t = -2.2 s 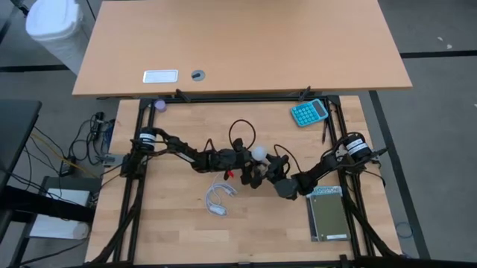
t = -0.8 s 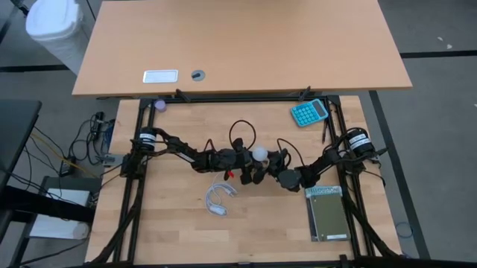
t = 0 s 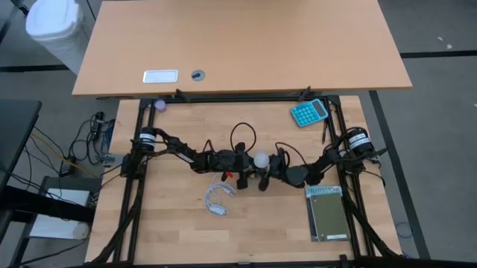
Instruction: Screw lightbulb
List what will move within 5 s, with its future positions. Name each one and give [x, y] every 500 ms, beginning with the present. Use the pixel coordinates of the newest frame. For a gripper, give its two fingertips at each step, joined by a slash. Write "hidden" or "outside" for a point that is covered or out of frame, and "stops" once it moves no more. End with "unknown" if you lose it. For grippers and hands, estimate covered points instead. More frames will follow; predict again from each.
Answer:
white light bulb: [261, 161] [256, 164] [257, 163] [257, 160] [256, 157] [254, 153] [256, 152] [259, 153] [259, 153] [258, 157] [257, 162]
robot's left gripper: [260, 162]/[261, 171] [261, 164]/[261, 173] [262, 164]/[262, 173] [261, 160]/[262, 169] [257, 153]/[260, 161] [257, 153]/[259, 161] [257, 153]/[259, 161] [258, 155]/[260, 164] [258, 156]/[260, 165] [259, 157]/[261, 165] [260, 163]/[260, 172]
robot's right gripper: [251, 164]/[255, 157] [247, 171]/[248, 162] [250, 171]/[249, 163] [253, 166]/[254, 153] [253, 161]/[258, 150] [248, 158]/[255, 149] [251, 155]/[258, 147] [254, 156]/[260, 148] [253, 156]/[260, 147] [253, 156]/[258, 150] [251, 162]/[254, 155]

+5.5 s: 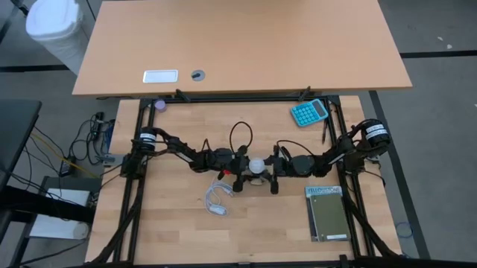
white light bulb: [256, 166] [256, 165] [255, 165] [255, 162] [255, 156] [255, 155] [254, 154] [254, 153] [255, 153] [255, 156] [254, 163]
round white bulb socket: [257, 178] [258, 178] [258, 178] [258, 175] [256, 168] [255, 167] [254, 166] [254, 165] [254, 165] [255, 168] [256, 174]
robot's left gripper: [261, 170]/[260, 179] [261, 176]/[259, 185] [262, 174]/[259, 183] [262, 165]/[262, 174] [258, 157]/[261, 165] [254, 153]/[258, 161] [253, 154]/[257, 162] [254, 154]/[258, 162] [255, 155]/[258, 163] [255, 156]/[259, 165] [259, 165]/[260, 174]
robot's right gripper: [253, 170]/[254, 162] [256, 178]/[253, 170] [255, 175]/[251, 163] [255, 168]/[257, 153] [258, 162]/[265, 150] [251, 162]/[260, 151] [249, 159]/[258, 148] [248, 156]/[256, 145] [248, 155]/[253, 148] [248, 157]/[252, 151] [249, 165]/[251, 158]

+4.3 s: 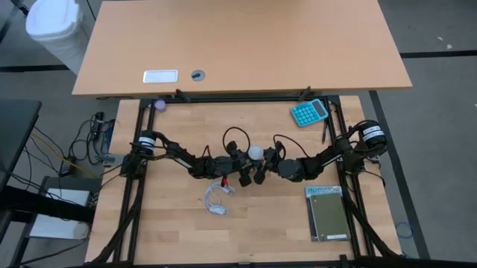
white light bulb: [256, 153] [255, 160] [253, 167] [253, 169] [254, 167] [254, 159] [258, 158] [258, 157] [258, 158] [257, 163] [257, 169]
round white bulb socket: [254, 165] [255, 172] [256, 178] [257, 182] [258, 179] [256, 170] [257, 169] [257, 168] [257, 169] [257, 175] [258, 181]
robot's left gripper: [255, 156]/[259, 164] [257, 161]/[259, 170] [261, 170]/[260, 179] [262, 175]/[259, 184] [262, 171]/[260, 180] [259, 159]/[261, 168] [258, 156]/[261, 164] [258, 155]/[262, 163] [259, 158]/[262, 167] [262, 168]/[262, 177] [263, 180]/[259, 188]
robot's right gripper: [248, 156]/[253, 149] [249, 161]/[252, 154] [248, 171]/[249, 163] [251, 180]/[248, 172] [249, 176]/[247, 163] [250, 164]/[254, 153] [248, 162]/[255, 151] [250, 160]/[255, 152] [250, 161]/[255, 154] [251, 171]/[253, 163] [252, 185]/[249, 176]

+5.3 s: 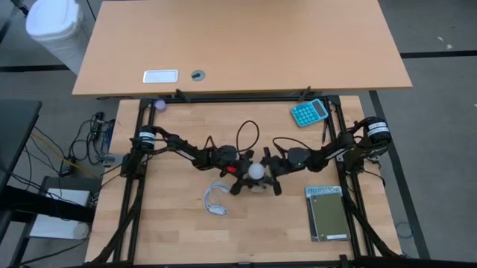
white light bulb: [256, 172] [258, 161] [257, 154] [255, 151] [255, 152] [256, 152] [256, 152] [256, 153] [256, 154] [256, 158] [256, 171]
round white bulb socket: [258, 185] [258, 172] [257, 165] [256, 163] [256, 164] [256, 164] [256, 164] [256, 165] [256, 167] [256, 171] [256, 183]
robot's left gripper: [263, 177]/[260, 186] [259, 159]/[260, 167] [257, 154]/[260, 162] [256, 152]/[260, 159] [257, 155]/[260, 163] [257, 153]/[261, 160] [257, 153]/[261, 161] [257, 153]/[260, 161] [257, 153]/[260, 161] [259, 160]/[261, 168] [262, 172]/[260, 181]
robot's right gripper: [251, 179]/[249, 170] [250, 167]/[252, 155] [252, 160]/[256, 150] [253, 158]/[258, 149] [252, 163]/[258, 152] [251, 159]/[258, 147] [248, 158]/[255, 146] [248, 156]/[254, 146] [249, 156]/[253, 149] [250, 162]/[253, 155] [251, 175]/[251, 167]

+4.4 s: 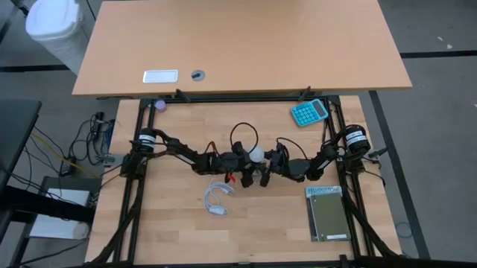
white light bulb: [256, 156] [256, 168] [256, 170] [257, 165] [258, 160] [257, 157] [256, 153] [257, 153] [257, 156] stops
round white bulb socket: [256, 168] [256, 180] [256, 183] [256, 178] [257, 173] [257, 169] [256, 165] [256, 164] [256, 167] stops
robot's left gripper: [258, 158]/[261, 166] [261, 169]/[260, 178] [262, 177]/[258, 186] [262, 172]/[260, 181] [261, 161]/[262, 170] [258, 156]/[260, 164] [256, 154]/[259, 162] [257, 156]/[259, 164] stops
robot's right gripper: [250, 160]/[254, 153] [251, 171]/[252, 163] [251, 179]/[249, 171] [253, 174]/[251, 161] [256, 167]/[259, 155] [257, 168]/[261, 156] [254, 163]/[260, 153] [256, 159]/[263, 150] [261, 163]/[266, 154] [255, 162]/[260, 153] [266, 156]/[273, 149]

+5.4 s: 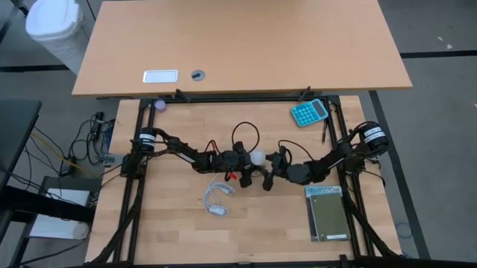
robot's right gripper: [254, 165]/[258, 156] [264, 160]/[270, 152] [260, 163]/[265, 154] [257, 166]/[261, 156] [258, 160]/[264, 151] [265, 156]/[272, 149] [259, 167]/[264, 158] [258, 163]/[263, 154] [268, 155]/[275, 147] [258, 163]/[263, 154] [262, 159]/[268, 150]

